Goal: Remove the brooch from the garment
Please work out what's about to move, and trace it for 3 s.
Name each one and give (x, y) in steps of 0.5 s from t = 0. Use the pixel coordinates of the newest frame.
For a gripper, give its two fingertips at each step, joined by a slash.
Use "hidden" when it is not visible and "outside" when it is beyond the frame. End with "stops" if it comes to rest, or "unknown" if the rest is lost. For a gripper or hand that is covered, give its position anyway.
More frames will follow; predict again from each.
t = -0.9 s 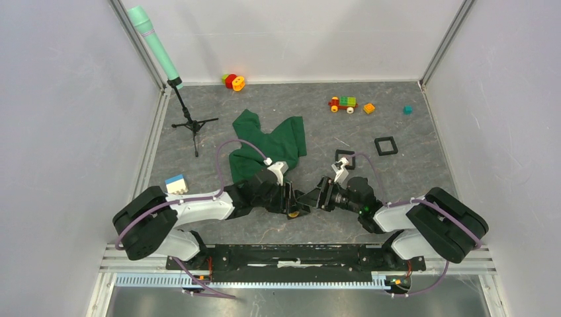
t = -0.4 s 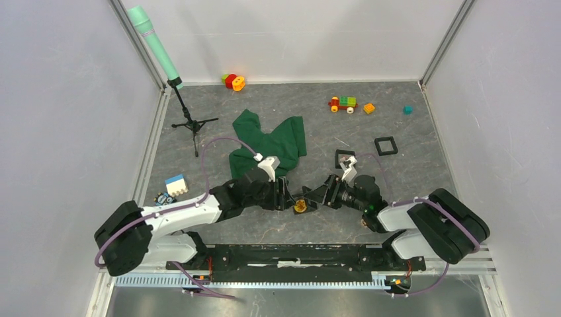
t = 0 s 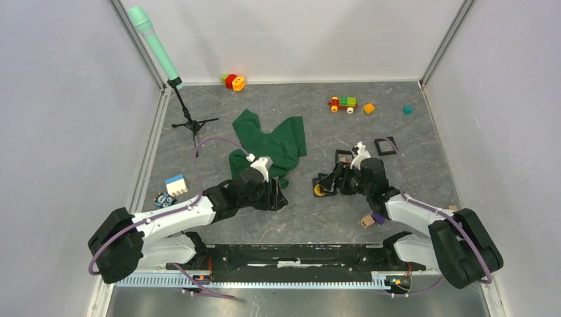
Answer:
black square box with orange brooch: (324, 187) (343, 186) (362, 185) stops
robot's left gripper: (274, 200)/(287, 202) (267, 197)/(280, 198) (258, 191)/(277, 194) (215, 165)/(238, 160) (189, 168)/(212, 158) (192, 160)/(213, 155) (197, 152)/(219, 149)
robot's right gripper: (320, 182)/(333, 183) (350, 183)/(367, 183) (358, 174)/(382, 175) (390, 160)/(415, 170) (393, 171)/(417, 180) (391, 149)/(417, 154) (380, 150)/(406, 152)

